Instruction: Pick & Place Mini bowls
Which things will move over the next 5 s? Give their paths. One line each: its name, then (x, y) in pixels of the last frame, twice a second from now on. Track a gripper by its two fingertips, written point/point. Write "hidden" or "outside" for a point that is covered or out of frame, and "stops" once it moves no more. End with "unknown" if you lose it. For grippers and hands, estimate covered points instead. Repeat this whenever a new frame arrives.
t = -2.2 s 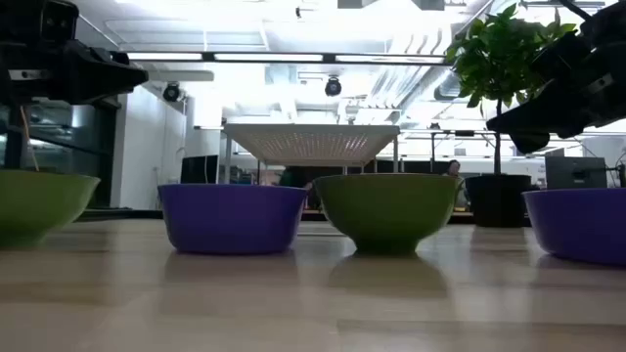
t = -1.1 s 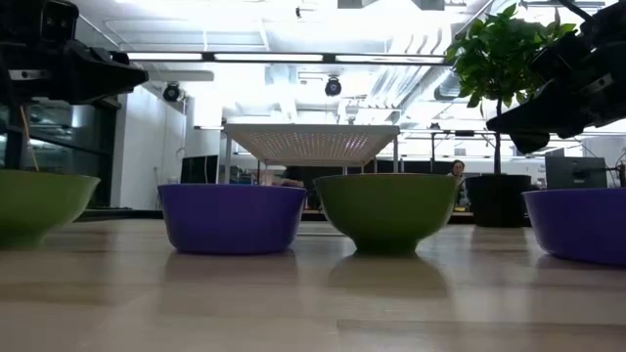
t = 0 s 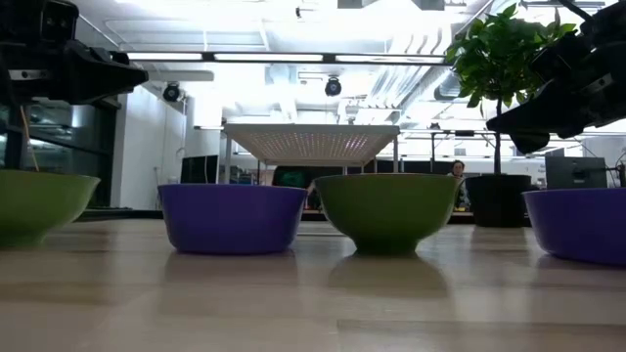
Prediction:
robot's right gripper: (490, 127)/(490, 127) (490, 127)/(490, 127) (490, 127)/(490, 127) (490, 127)/(490, 127) (490, 127)/(490, 127) (490, 127)/(490, 127) (488, 125)/(488, 125) (493, 49)/(493, 49) outside outside outside

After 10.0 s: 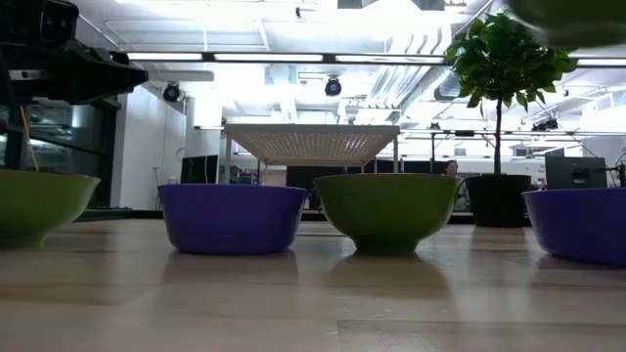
green bowl: (581, 8) (434, 7) (344, 35) (306, 77) (307, 96) (312, 110) hidden hidden hidden hidden (313, 134)
robot's right gripper: outside outside (372, 31)/(372, 31) (334, 76)/(334, 76) (323, 93)/(323, 93) (338, 108)/(338, 108) (329, 126)/(329, 126) (340, 131)/(340, 131) (342, 133)/(342, 133) (339, 134)/(339, 134) (335, 132)/(341, 136)

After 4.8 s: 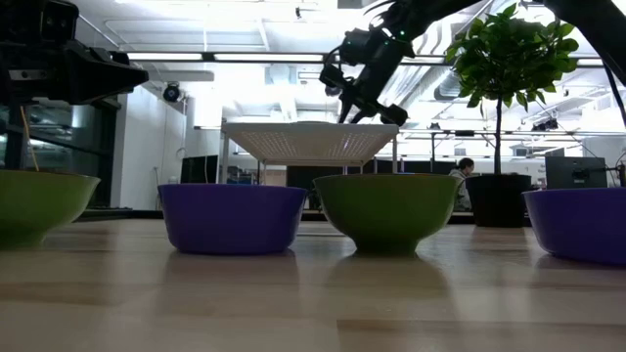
robot's right gripper: (336, 133)/(340, 135) (331, 129)/(339, 135) (326, 123)/(334, 129) (323, 121)/(331, 127) (323, 99)/(331, 106) (361, 54)/(366, 63) (433, 63)/(437, 69) (472, 131)/(478, 135) (440, 162)/(464, 174) (425, 195)/(451, 204) (431, 201)/(444, 205)

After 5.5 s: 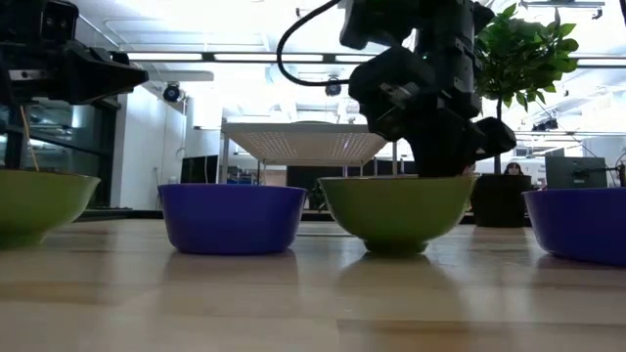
green bowl: (397, 213) (407, 133) (387, 24) (363, 14) (322, 58) (305, 91) (308, 106) (313, 112) (312, 114) stops
robot's right gripper: (436, 209)/(438, 210) (436, 140)/(437, 140) (402, 53)/(402, 53) (375, 37)/(375, 37) (337, 75)/(338, 75) (325, 103)/(325, 103) (328, 115)/(329, 116) (333, 120)/(334, 121) stops

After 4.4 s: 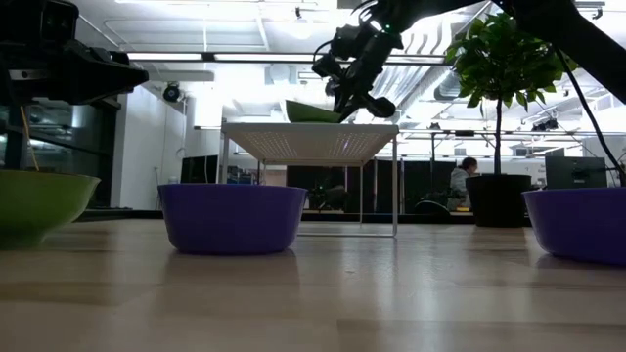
robot's right gripper: (332, 125)/(333, 125) (332, 125)/(333, 125) (332, 125)/(333, 125) (334, 126)/(335, 126) (333, 131)/(334, 131) (329, 129)/(337, 133) (323, 122)/(333, 130) (324, 116)/(334, 124) (327, 99)/(337, 105) (318, 88)/(319, 89) (313, 92)/(313, 92)

